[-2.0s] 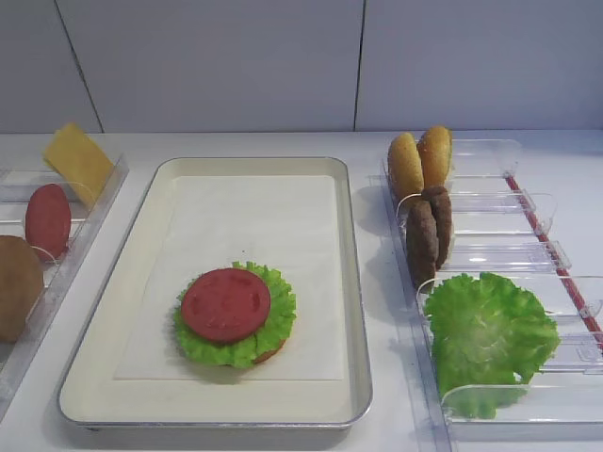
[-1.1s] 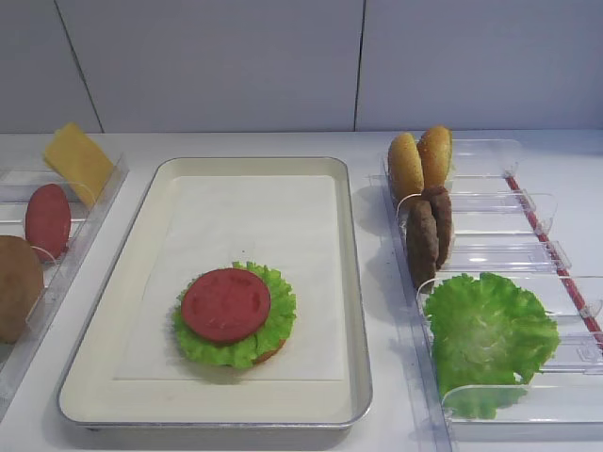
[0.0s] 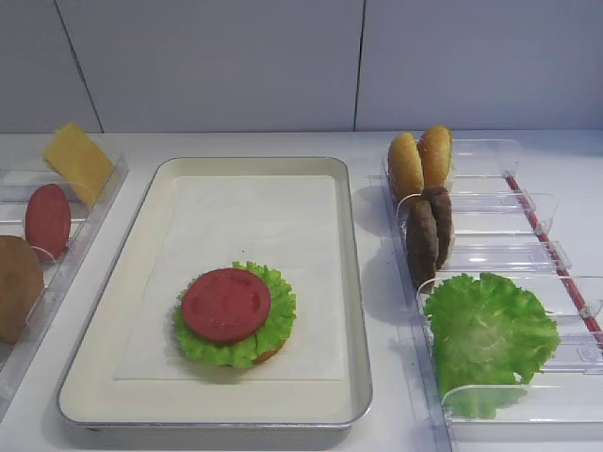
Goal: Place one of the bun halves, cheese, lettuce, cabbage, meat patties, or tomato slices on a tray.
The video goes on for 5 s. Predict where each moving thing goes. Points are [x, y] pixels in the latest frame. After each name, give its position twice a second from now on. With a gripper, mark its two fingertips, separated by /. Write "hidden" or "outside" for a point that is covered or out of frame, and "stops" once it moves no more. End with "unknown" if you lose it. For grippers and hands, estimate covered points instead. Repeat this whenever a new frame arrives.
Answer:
brown meat patty: [421, 245] [421, 245] [421, 245] [421, 245] [421, 245] [421, 245] [421, 245] [420, 245] [421, 242] [422, 210] [415, 181]
robot's right gripper: outside [477, 206]/[533, 184] [398, 192]/[455, 187] [393, 224]/[444, 222] [395, 237]/[445, 235] [399, 242]/[440, 241] [399, 252]/[439, 250] [392, 249]/[431, 248] [411, 245]/[429, 244] [412, 229]/[429, 229] [417, 174]/[435, 175]

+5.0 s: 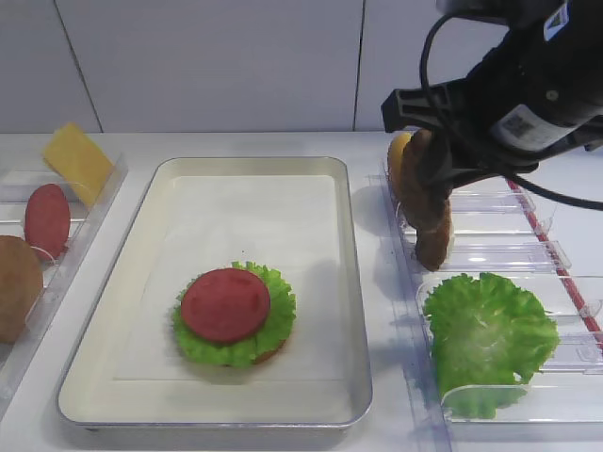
brown meat patty: [423, 181] [327, 185] [242, 204] [180, 253] [170, 264] [198, 270] [211, 291] [224, 286] [231, 292] [235, 297] [237, 300]
robot's right gripper: [419, 177]/[438, 178] [330, 176]/[349, 177] [240, 194]/[258, 199] [186, 238]/[202, 244] [186, 244]/[197, 254] [214, 249]/[224, 259] [227, 274]/[236, 284] [244, 269]/[253, 278] [243, 269]/[261, 286] [236, 266]/[270, 294] [271, 264]/[310, 278]

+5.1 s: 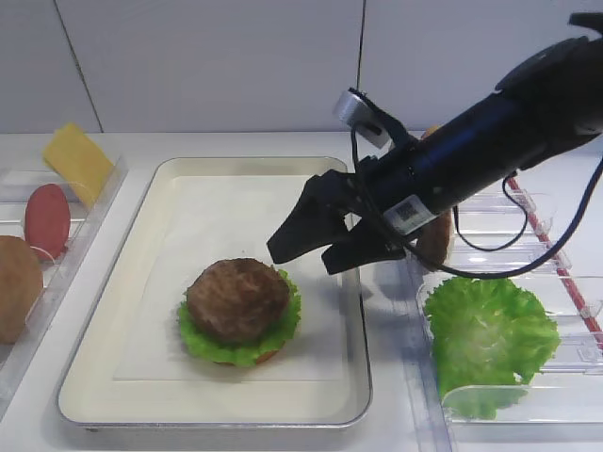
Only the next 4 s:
robot's right gripper: [279, 254]/[318, 263] [393, 124]/[433, 102] [547, 35]/outside outside outside stops

